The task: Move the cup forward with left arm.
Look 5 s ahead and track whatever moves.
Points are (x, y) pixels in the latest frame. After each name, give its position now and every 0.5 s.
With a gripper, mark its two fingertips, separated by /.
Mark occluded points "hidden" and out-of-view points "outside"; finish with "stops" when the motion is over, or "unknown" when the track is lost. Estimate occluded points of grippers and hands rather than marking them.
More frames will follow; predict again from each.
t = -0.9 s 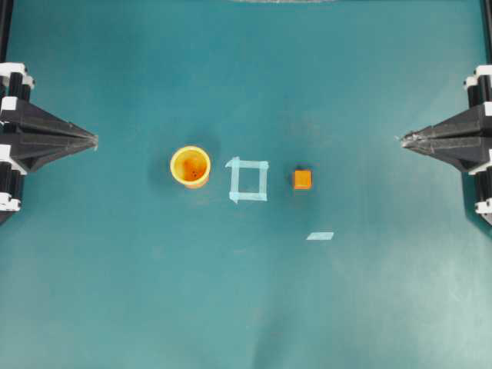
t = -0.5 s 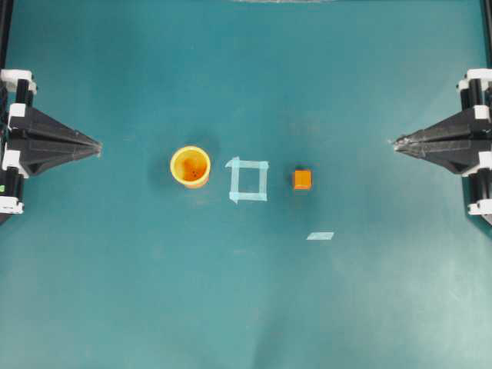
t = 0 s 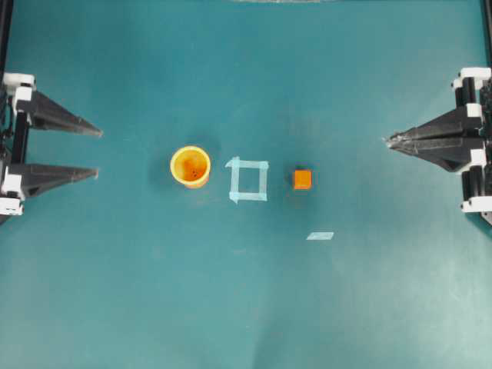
orange plastic cup: (191, 167) (191, 167) (191, 167) (191, 167) (191, 167) (191, 166) (192, 165) (192, 183) (189, 217) (180, 276) (169, 329)
robot's left gripper: (105, 126)/(99, 176) (130, 128)/(127, 180) (160, 130)/(161, 183) (167, 138)/(169, 189) (177, 144)/(179, 193) (201, 144)/(204, 192) (202, 150)/(204, 189) (204, 162)/(204, 201) (205, 200)/(198, 241) (198, 261)/(182, 302) (191, 312)/(167, 352)

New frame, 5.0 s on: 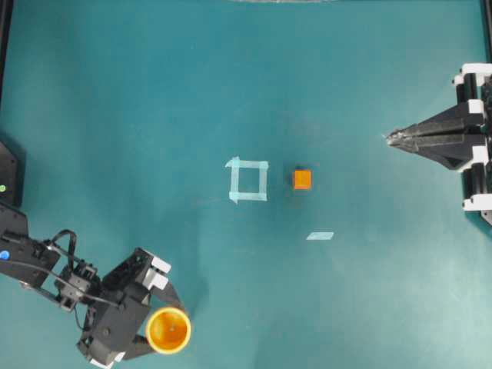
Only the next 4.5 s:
orange plastic cup: (168, 330) (168, 341) (165, 345) stops
robot's left gripper: (191, 313)/(167, 353) (190, 327)/(165, 367) (188, 331)/outside stops

